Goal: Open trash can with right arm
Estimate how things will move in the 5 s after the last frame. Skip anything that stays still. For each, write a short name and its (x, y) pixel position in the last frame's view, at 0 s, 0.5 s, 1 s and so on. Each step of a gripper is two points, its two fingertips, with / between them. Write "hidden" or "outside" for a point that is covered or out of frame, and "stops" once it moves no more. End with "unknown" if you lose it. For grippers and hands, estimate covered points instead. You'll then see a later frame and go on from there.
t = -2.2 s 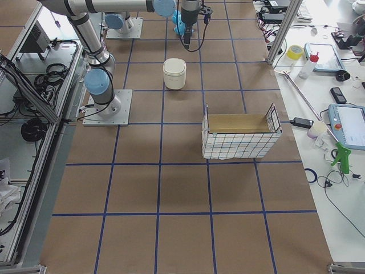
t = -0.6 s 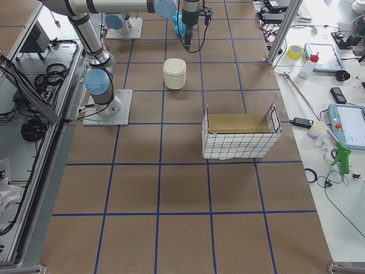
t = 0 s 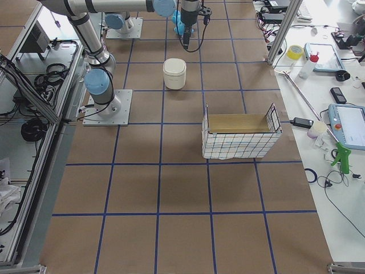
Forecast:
black robot gripper: (186, 49)/(186, 47) (184, 47)/(184, 46) (183, 46)/(183, 45) (183, 46)/(183, 45) (184, 46)/(184, 45) (183, 48)/(183, 47) (182, 52)/(182, 50) (180, 57)/(180, 56) (178, 62)/(178, 61) (175, 66)/(175, 65) (174, 69)/(174, 68)

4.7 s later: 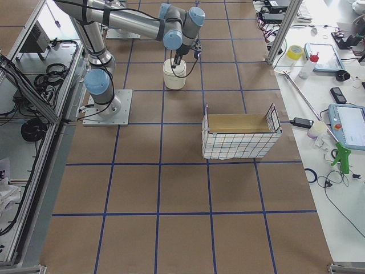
black robot gripper: (174, 68)/(174, 67) (173, 70)/(173, 68) (173, 70)/(173, 69) (173, 71)/(173, 70) (175, 69)/(175, 67) (180, 63)/(180, 62) (188, 50)/(188, 49) (188, 42)/(188, 41) (185, 42)/(185, 41) (184, 44)/(184, 43) (184, 46)/(184, 44)

